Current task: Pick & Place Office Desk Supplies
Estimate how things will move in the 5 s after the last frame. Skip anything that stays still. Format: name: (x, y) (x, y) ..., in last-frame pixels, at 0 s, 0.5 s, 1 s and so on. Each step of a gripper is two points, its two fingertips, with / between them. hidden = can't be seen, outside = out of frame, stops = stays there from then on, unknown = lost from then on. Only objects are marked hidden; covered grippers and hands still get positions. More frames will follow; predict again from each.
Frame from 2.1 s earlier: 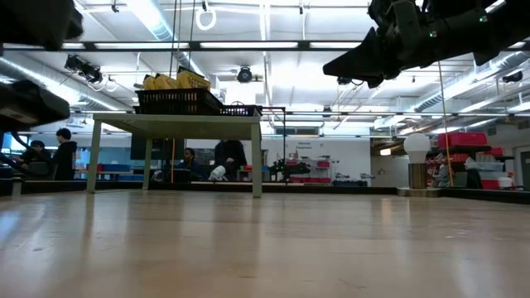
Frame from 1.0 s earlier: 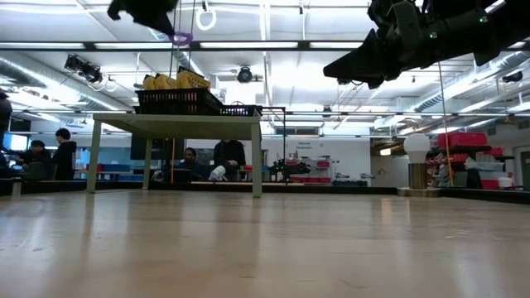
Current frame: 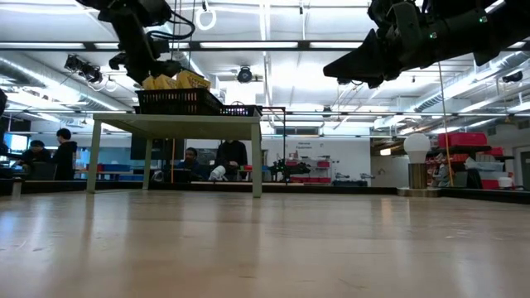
robot's left gripper: (155, 93)/(162, 94) (149, 58)/(153, 58) (116, 81)/(116, 81) outside outside outside outside outside outside outside outside

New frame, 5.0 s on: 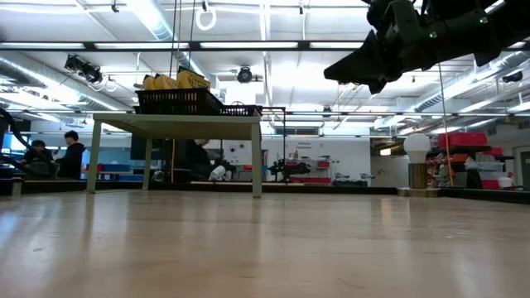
Crayola crayon box: hidden (166, 110) (207, 104) (217, 104) (226, 103) (225, 100) (221, 86) (222, 76) (216, 54) (213, 51) (212, 53)
robot's left gripper: outside (155, 89)/(155, 90) (204, 87)/(204, 87) (208, 85)/(208, 85) (217, 80)/(217, 80) (216, 26)/(216, 16) (210, 62)/(207, 49) (210, 69)/(204, 58) (201, 52)/(199, 48) (193, 53)/(195, 52) (195, 57)/(198, 56)
robot's right gripper: (325, 73)/(324, 73) (286, 101)/(286, 103) (242, 111)/(246, 125) (238, 88)/(243, 112) (239, 99)/(244, 116) (241, 106)/(242, 108) (239, 91)/(239, 93) (238, 81)/(238, 83) (237, 79)/(238, 86) (243, 111)/(243, 114) (243, 111)/(243, 111)

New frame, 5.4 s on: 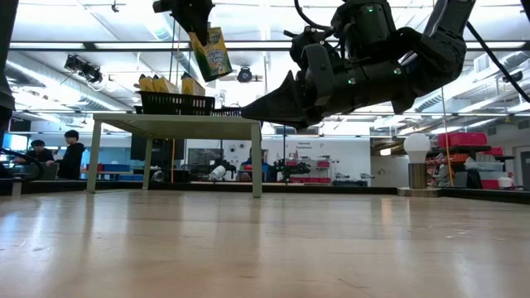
Crayola crayon box: (210, 55) (208, 63) (205, 72) (205, 73) (204, 78) (199, 75) (197, 73) (198, 77) (192, 83) (188, 85) (188, 85)
robot's left gripper: (200, 45)/(204, 45) (199, 57)/(203, 58) (196, 63)/(200, 64) (197, 64)/(201, 64) (198, 70)/(202, 71) (188, 61)/(192, 61) (186, 65)/(191, 65) (188, 65)/(196, 65) (187, 62)/(199, 64) (185, 58)/(193, 61) (195, 23)/(196, 23)

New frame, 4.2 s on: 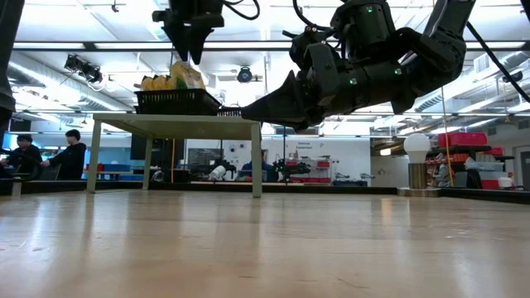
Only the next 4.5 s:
robot's left gripper: (185, 61)/(197, 64) (188, 50)/(193, 53) (205, 27)/(205, 27) (215, 15)/(215, 15) (183, 41)/(182, 41) (153, 38)/(152, 38) (148, 71)/(148, 71) (152, 82)/(152, 82) (152, 90)/(151, 90) (152, 93)/(152, 93)
robot's right gripper: (243, 111)/(243, 112) (243, 111)/(243, 112) (275, 99)/(275, 99) (327, 78)/(327, 78) (382, 85)/(382, 85) (403, 77)/(403, 77) (405, 88)/(405, 88) (402, 94)/(402, 94) stops

